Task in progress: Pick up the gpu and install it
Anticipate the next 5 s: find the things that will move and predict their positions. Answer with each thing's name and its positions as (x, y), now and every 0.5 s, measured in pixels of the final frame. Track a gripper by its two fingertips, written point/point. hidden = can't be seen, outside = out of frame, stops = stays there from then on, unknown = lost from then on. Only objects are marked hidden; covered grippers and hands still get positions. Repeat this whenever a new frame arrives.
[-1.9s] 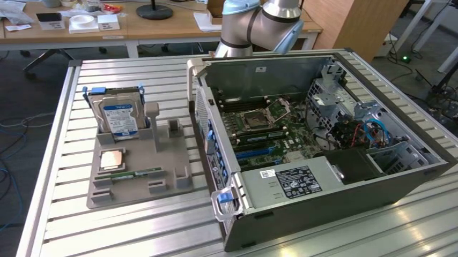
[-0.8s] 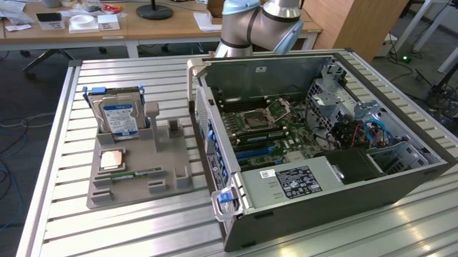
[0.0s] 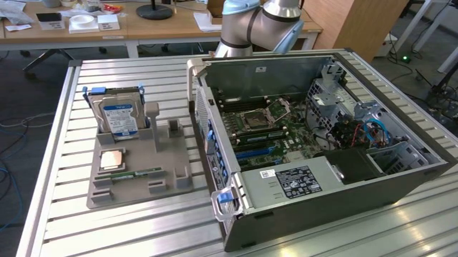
black graphics card: hidden (167, 4) (167, 7) (168, 10) (168, 13) (169, 16) (169, 18) (169, 20) (169, 23) (170, 26) (170, 30)
black two-finger gripper: outside outside outside outside outside outside outside outside (159, 13)/(176, 12) (159, 20)/(177, 19) (160, 26)/(177, 25)

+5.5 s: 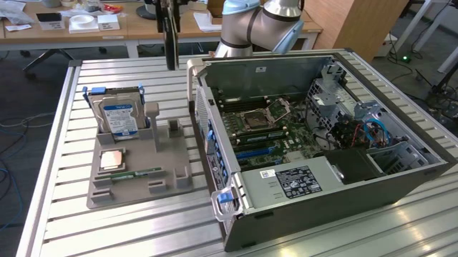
black graphics card: (170, 34) (170, 39) (170, 44) (169, 49) (168, 54) (167, 58) (166, 62) (166, 65) (166, 69) (165, 72) (165, 75)
black two-finger gripper: (160, 31)/(177, 31) (161, 37)/(177, 37) (161, 44)/(177, 43) (160, 49)/(176, 49) (159, 55)/(175, 54) (159, 59)/(174, 59) (159, 63)/(174, 62) (158, 66)/(174, 66) (158, 70)/(173, 69) (158, 73)/(173, 73) (159, 76)/(173, 75)

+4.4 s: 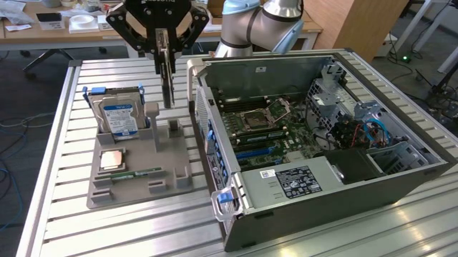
black graphics card: (165, 71) (165, 74) (166, 76) (170, 76) (178, 75) (186, 75) (195, 74) (205, 73) (214, 72) (223, 72) (232, 71)
black two-finger gripper: (158, 73)/(173, 72) (159, 75)/(173, 75) (159, 77)/(174, 76) (163, 77)/(178, 76) (171, 77)/(186, 76) (179, 76)/(194, 75) (188, 75)/(203, 74) (198, 75)/(211, 74) (206, 74)/(220, 73) (215, 73)/(228, 73) (224, 73)/(238, 72)

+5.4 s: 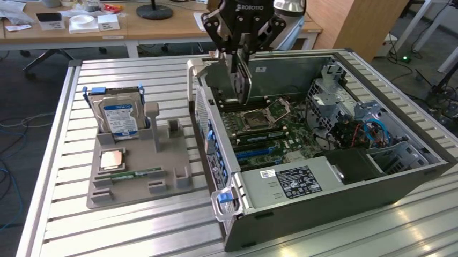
black graphics card: (241, 71) (252, 70) (263, 69) (274, 69) (284, 68) (294, 68) (300, 67) (305, 67) (310, 66) (316, 66) (317, 66)
black two-finger gripper: (233, 72)/(246, 71) (244, 71)/(257, 71) (255, 71)/(268, 70) (266, 70)/(279, 69) (276, 70)/(289, 69) (286, 69)/(299, 69) (293, 69)/(305, 68) (298, 68)/(310, 68) (304, 68)/(316, 67) (309, 67)/(321, 66) (311, 68)/(323, 67)

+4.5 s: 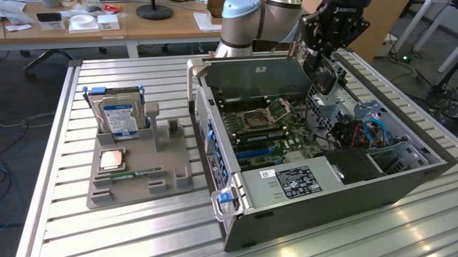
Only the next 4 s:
black graphics card: (316, 66) (317, 66) (318, 67) (320, 68) (321, 69) (323, 68) (325, 68) stops
black two-finger gripper: (309, 67)/(321, 66) (311, 68)/(323, 67) (312, 69)/(324, 69) (314, 70)/(326, 70) (316, 71)/(327, 71) (318, 71)/(329, 71) (320, 71)/(331, 71) stops

